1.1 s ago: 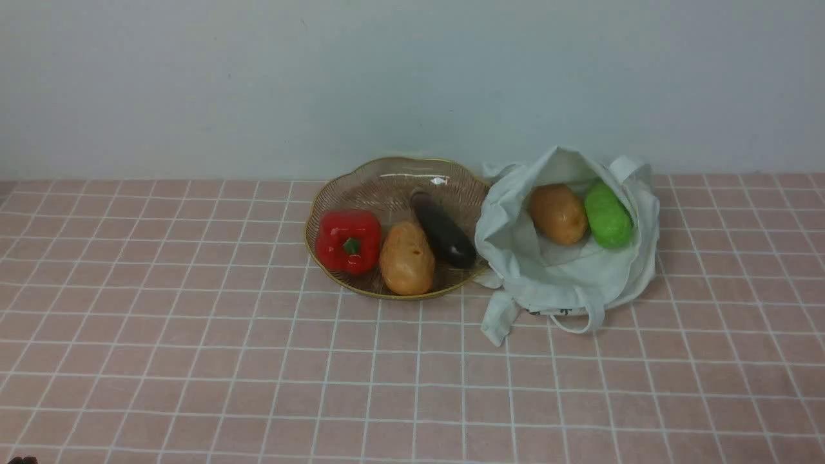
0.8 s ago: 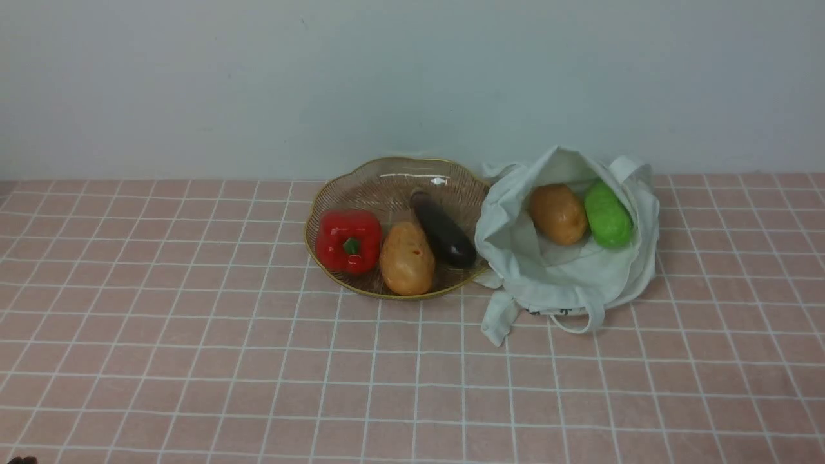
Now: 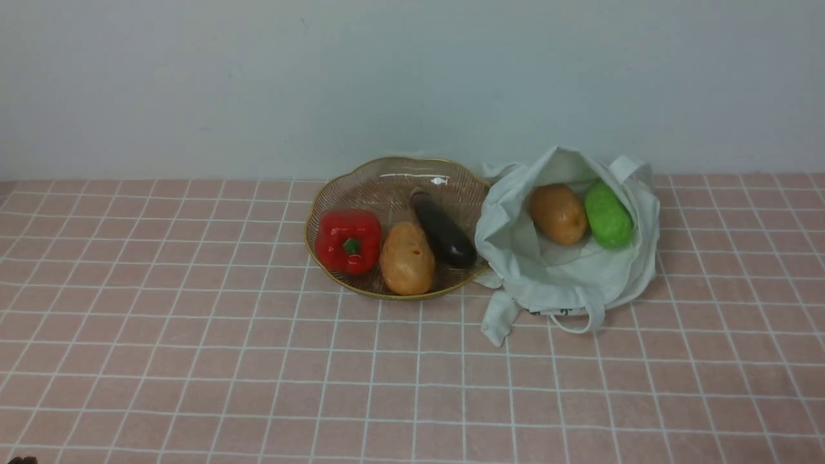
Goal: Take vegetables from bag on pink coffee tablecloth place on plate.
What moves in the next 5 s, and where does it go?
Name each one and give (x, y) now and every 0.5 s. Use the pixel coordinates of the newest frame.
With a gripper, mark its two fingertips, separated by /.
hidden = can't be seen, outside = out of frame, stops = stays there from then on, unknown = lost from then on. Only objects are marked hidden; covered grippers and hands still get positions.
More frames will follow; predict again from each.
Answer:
brown potato: (558, 214) (558, 214) (558, 214) (558, 214) (558, 214) (557, 215) (578, 210) (521, 201) (426, 192) (378, 186) (390, 195)
robot's right gripper: outside outside outside (634, 354)/(639, 354) (544, 228)/(567, 225) (535, 221)/(578, 210) (551, 244)/(589, 231) (574, 249)/(618, 240) (379, 196)/(416, 178) (366, 203)/(413, 181) outside

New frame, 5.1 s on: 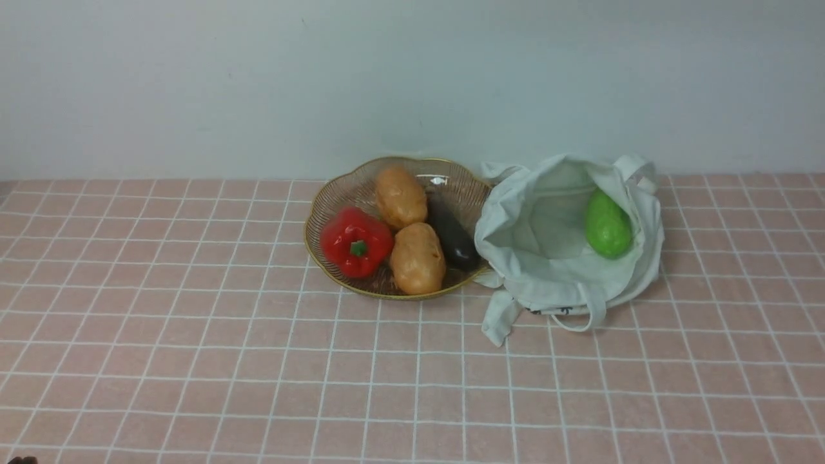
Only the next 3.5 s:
robot's right gripper: outside outside (810, 328)/(810, 328) (809, 330)/(809, 330) outside outside stops

